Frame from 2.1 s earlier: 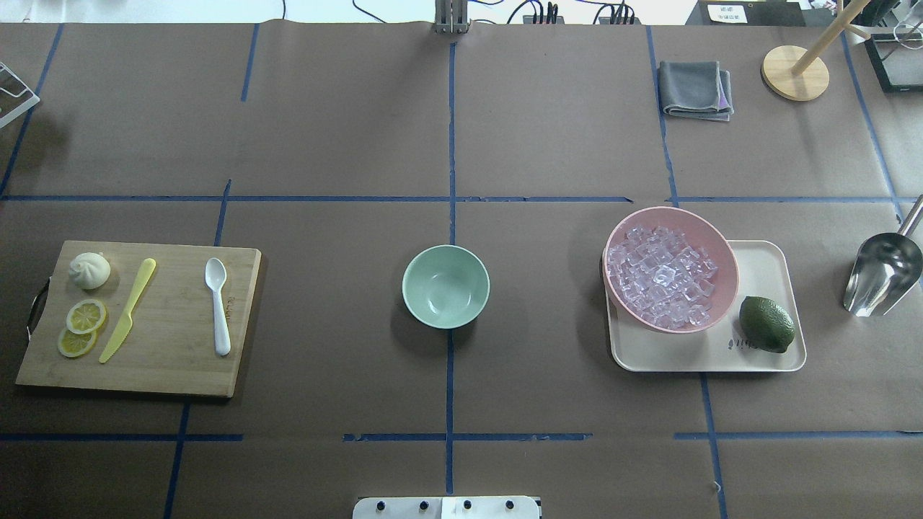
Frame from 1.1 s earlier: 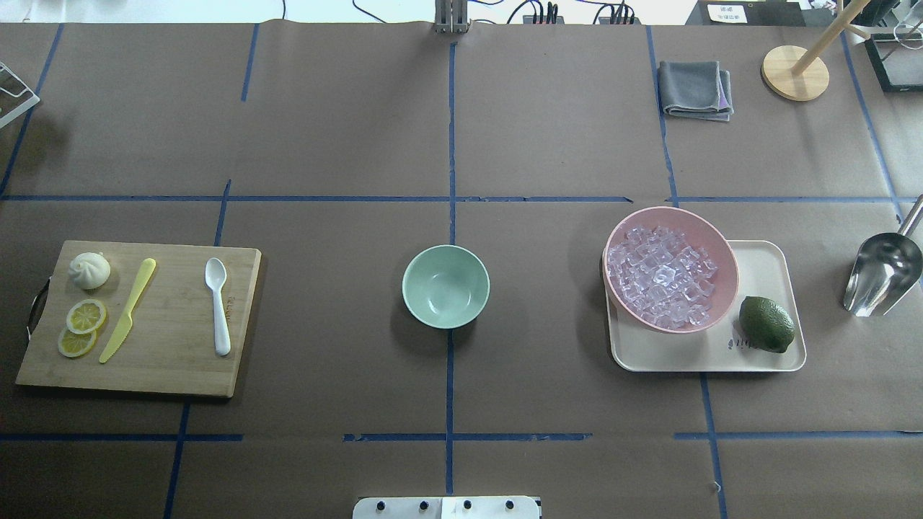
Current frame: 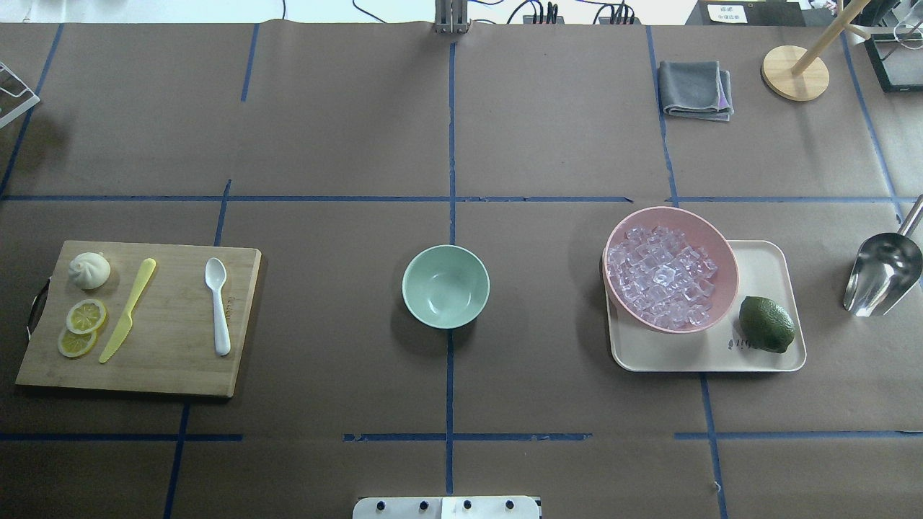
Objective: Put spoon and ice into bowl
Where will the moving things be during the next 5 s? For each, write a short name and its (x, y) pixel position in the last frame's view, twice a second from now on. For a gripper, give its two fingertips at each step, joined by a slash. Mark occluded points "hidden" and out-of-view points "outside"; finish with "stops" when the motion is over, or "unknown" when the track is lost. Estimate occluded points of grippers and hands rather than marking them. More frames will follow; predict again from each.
white plastic spoon: (218, 303) (218, 303) (218, 303) (218, 303) (217, 303) (217, 304) (217, 304) (234, 297) (284, 285) (356, 283) (410, 283)
robot's left gripper: outside (57, 264)/(120, 264) (139, 300)/(199, 297) (176, 302)/(232, 299) (187, 311)/(238, 309) (198, 317)/(235, 315) (213, 317)/(225, 316) (223, 313)/(234, 313) (272, 293)/(283, 296) (346, 295)/(355, 301) (409, 294)/(418, 299)

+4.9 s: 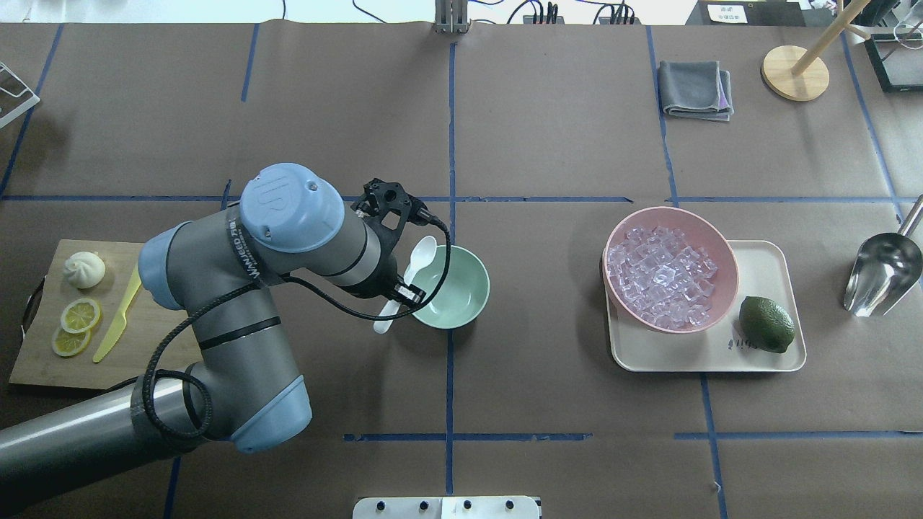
white plastic spoon: (407, 281) (418, 289) (429, 297) (437, 303) stops
robot's left gripper: (395, 292)/(405, 298) (423, 306)/(434, 313) (404, 301)/(447, 326) (335, 258)/(384, 281) (175, 196)/(224, 213) outside/(24, 194) outside outside outside outside outside
robot's right gripper: outside outside outside outside outside outside (845, 156)/(902, 154) (752, 160)/(812, 156) (692, 214)/(754, 211) (648, 245)/(707, 257) (641, 257)/(686, 273)

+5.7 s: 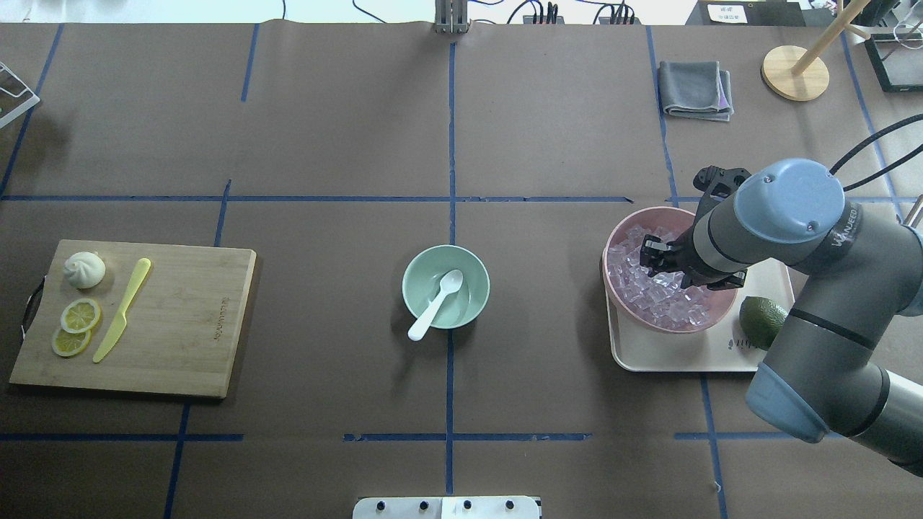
clear ice cube: (656, 270) (648, 273) (635, 276) hidden hidden hidden hidden hidden (440, 272) stops
robot's right gripper: (650, 270)/(684, 282) (658, 275)/(673, 280) (632, 274)/(647, 276) (550, 279)/(566, 277) (474, 279)/(490, 278) (443, 285)/(457, 285) (433, 292)/(461, 292) (424, 268)/(480, 270) (498, 176)/(555, 177) (671, 109)/(727, 99) (860, 141)/(911, 120)

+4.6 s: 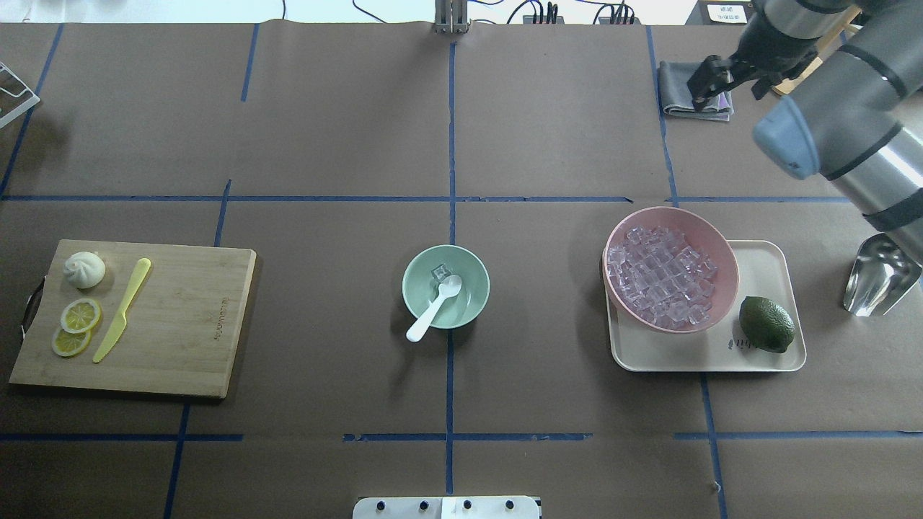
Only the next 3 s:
robot's right gripper: (700, 110)/(756, 98) (888, 148)/outside outside outside stops

